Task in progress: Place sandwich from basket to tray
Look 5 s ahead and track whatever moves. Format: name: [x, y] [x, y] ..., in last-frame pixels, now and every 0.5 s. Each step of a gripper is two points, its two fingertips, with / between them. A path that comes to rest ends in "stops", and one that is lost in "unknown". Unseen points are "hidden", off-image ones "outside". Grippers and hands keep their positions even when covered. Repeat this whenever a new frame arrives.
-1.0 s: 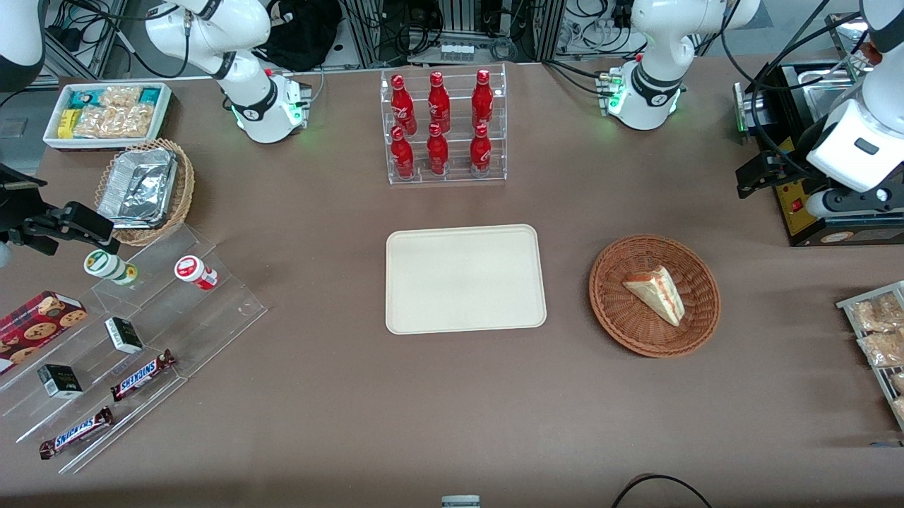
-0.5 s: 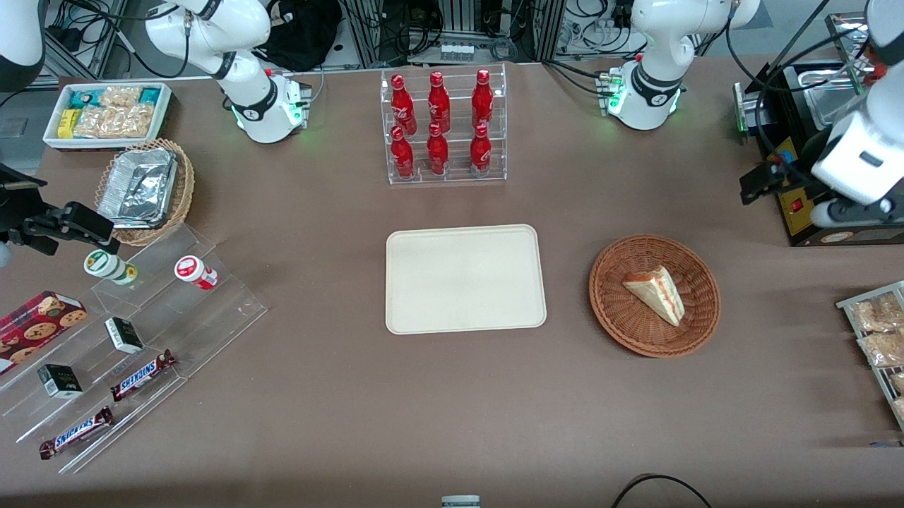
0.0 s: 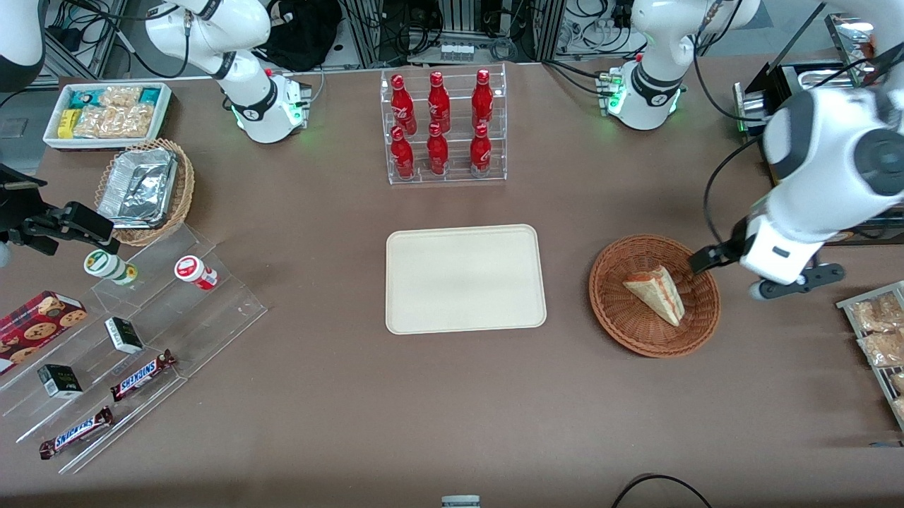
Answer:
triangular sandwich: [657, 294] [657, 294] [657, 294] [657, 294] [657, 300] [595, 289] [534, 279] [479, 275] [468, 274] stops
gripper: [696, 269]/[741, 256] [658, 281]/[687, 255] [648, 291]/[672, 265] [642, 297]/[663, 274] [653, 294]/[659, 288] [628, 267]/[635, 262] [531, 247]/[538, 246] [474, 251]/[480, 250] [464, 254]/[471, 254] [451, 261]/[484, 259] [531, 258]/[576, 243]

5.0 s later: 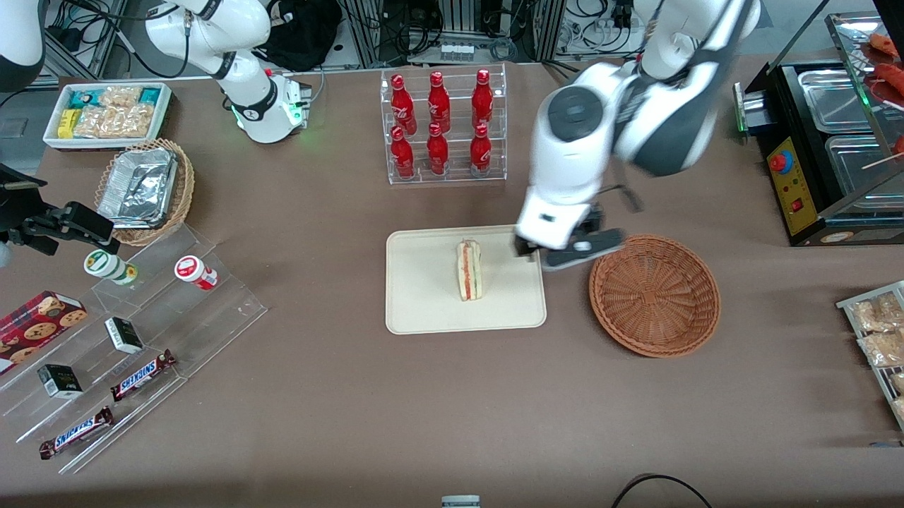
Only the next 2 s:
gripper: [534, 258]/[579, 243] [657, 239]/[709, 224] [726, 202]/[783, 192] [742, 193]/[800, 188] [759, 206]/[819, 202]

